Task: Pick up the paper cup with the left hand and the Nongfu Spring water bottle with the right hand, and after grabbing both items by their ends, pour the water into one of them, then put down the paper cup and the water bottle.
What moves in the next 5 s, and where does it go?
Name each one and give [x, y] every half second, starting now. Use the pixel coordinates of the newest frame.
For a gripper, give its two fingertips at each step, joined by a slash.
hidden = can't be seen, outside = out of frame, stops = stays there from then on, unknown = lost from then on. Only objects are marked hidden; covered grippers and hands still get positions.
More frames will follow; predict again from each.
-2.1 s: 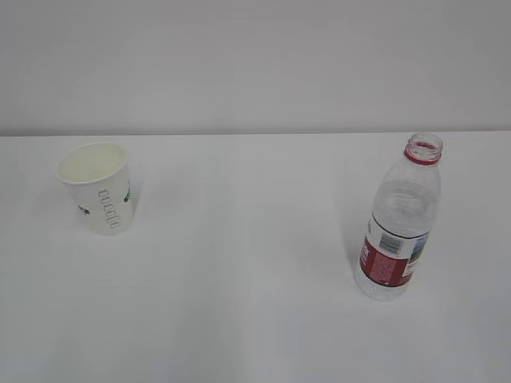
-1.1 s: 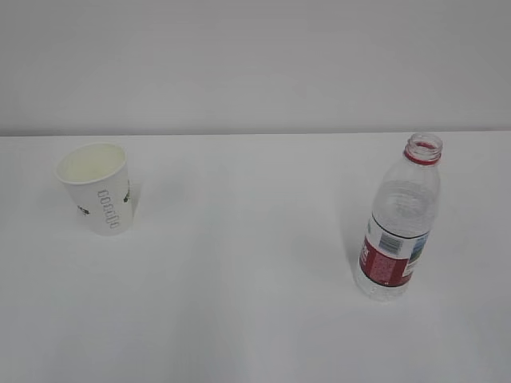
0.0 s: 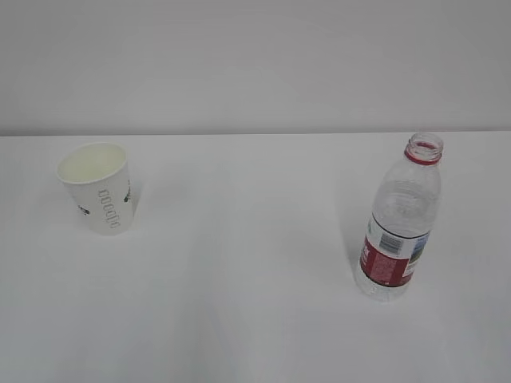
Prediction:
robot's left gripper: outside outside outside outside outside outside outside outside outside outside/[14, 153] [20, 163]/[51, 175]
robot's right gripper: outside outside outside outside outside outside outside outside outside [488, 180]/outside [456, 219]/[498, 206]

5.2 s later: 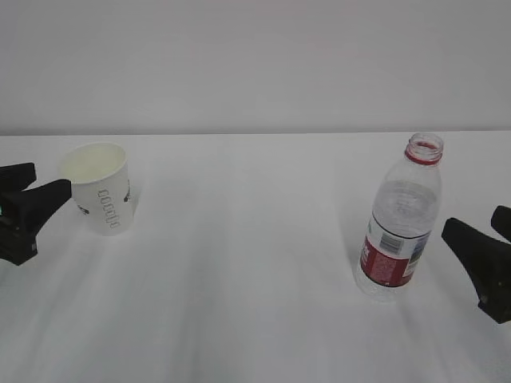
robot's left gripper: [30, 165]/[60, 179] [58, 184]/[85, 198] [61, 238]/[86, 252] [61, 238]/[85, 251] [61, 238]/[86, 251] [57, 235]/[82, 248] [52, 233]/[78, 244] stops
robot's right gripper: [449, 232]/[489, 220] [429, 282]/[467, 268] [429, 281]/[467, 267] [425, 282]/[470, 266] [395, 287]/[436, 269] [380, 260]/[419, 240] [371, 252]/[408, 232] [360, 245]/[394, 224] [358, 241]/[392, 220] [363, 239]/[386, 224] [363, 239]/[385, 224]

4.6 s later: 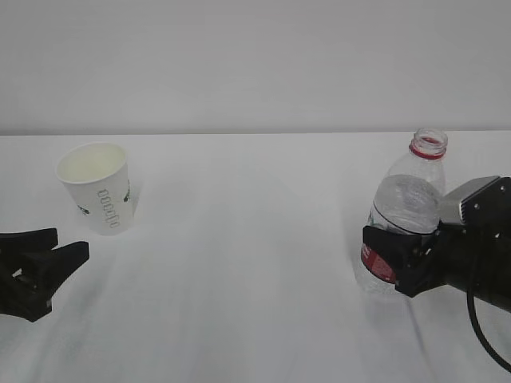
clear water bottle with red label: [402, 216] [403, 215] [429, 193] [456, 171] [482, 148] [499, 164] [503, 172] [502, 172] [502, 172] [502, 171] [502, 168]
robot's left gripper: [49, 231]/[75, 242] [49, 231]/[75, 242] [49, 231]/[75, 242] [48, 231]/[74, 241] [48, 231]/[74, 241] [48, 231]/[74, 241] [48, 231]/[74, 241] [34, 226]/[62, 233] [27, 240]/[67, 246] [50, 210]/[92, 218] [62, 218]/[103, 226]
robot's right gripper: [363, 238]/[386, 224] [363, 239]/[385, 224] [377, 226]/[402, 216] [410, 180]/[440, 173] [446, 154]/[481, 151] [472, 167]/[509, 164] [473, 174]/[509, 171] [473, 175]/outside [473, 175]/outside [473, 175]/outside [475, 168]/outside

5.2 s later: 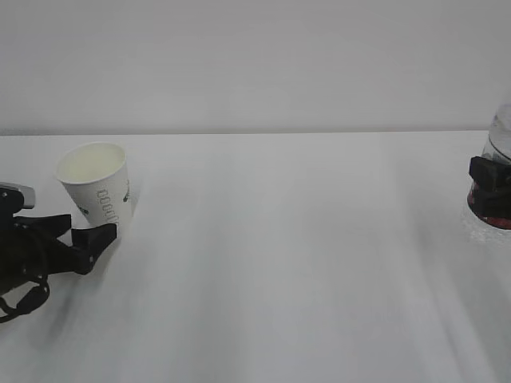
white paper cup: [97, 188] [97, 188] [97, 188] [97, 188] [98, 188] [98, 188] [99, 187] [101, 184] [107, 183] [141, 184] [180, 178]
robot's left gripper: [64, 219]/[104, 226] [74, 217]/[113, 224] [88, 210]/[125, 219] [91, 204]/[127, 214] [97, 193]/[132, 203] [97, 192]/[132, 203] [99, 188]/[128, 196] [101, 188]/[127, 196] [107, 189]/[133, 198] [147, 191]/[172, 202] [186, 180]/[209, 193]

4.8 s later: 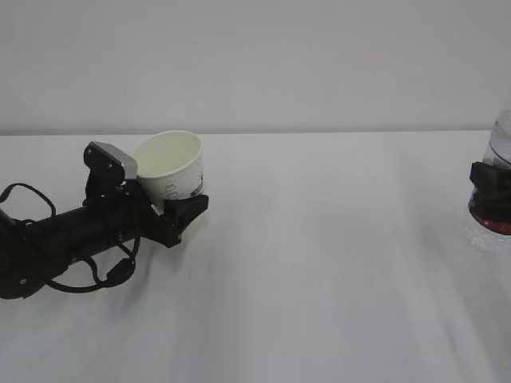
white paper cup: [172, 180] [196, 172] [238, 175] [276, 189] [310, 215] [326, 235] [334, 252] [359, 242] [366, 242] [370, 246] [372, 250]
clear water bottle with red label: [503, 171] [503, 172] [503, 172] [503, 172] [503, 172] [504, 172] [505, 174] [507, 179] [509, 191] [509, 208] [509, 240]
robot's left gripper: [178, 183]/[201, 197] [202, 178]/[224, 191] [249, 175]/[270, 193] [287, 195]/[308, 217] [319, 221]/[342, 248] [334, 257]/[356, 288] [337, 261]/[358, 293] [359, 247]/[380, 281] [365, 250]/[387, 285] [368, 253]/[389, 288] [370, 260]/[391, 296]
robot's right gripper: [476, 173]/outside [476, 173]/outside [476, 173]/outside [476, 173]/outside [476, 173]/outside [475, 176]/outside [477, 176]/outside [487, 177]/outside [501, 172]/outside outside outside

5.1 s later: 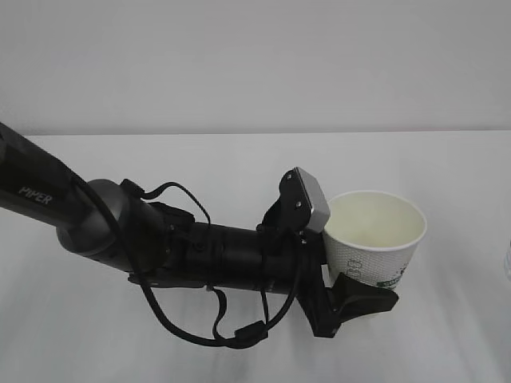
white paper cup: [372, 251] [395, 271] [397, 271] [400, 272] [405, 275] [415, 285] stops
clear water bottle with red label: [509, 247] hidden hidden hidden [509, 155] [505, 167] [504, 169] [503, 169] [499, 182] [496, 192] [494, 194]
robot's left gripper: [372, 259]/[393, 295] [398, 279]/[419, 320] [403, 283]/[425, 326] [403, 283]/[425, 325] [403, 281]/[425, 323] [417, 295]/[440, 339] stops

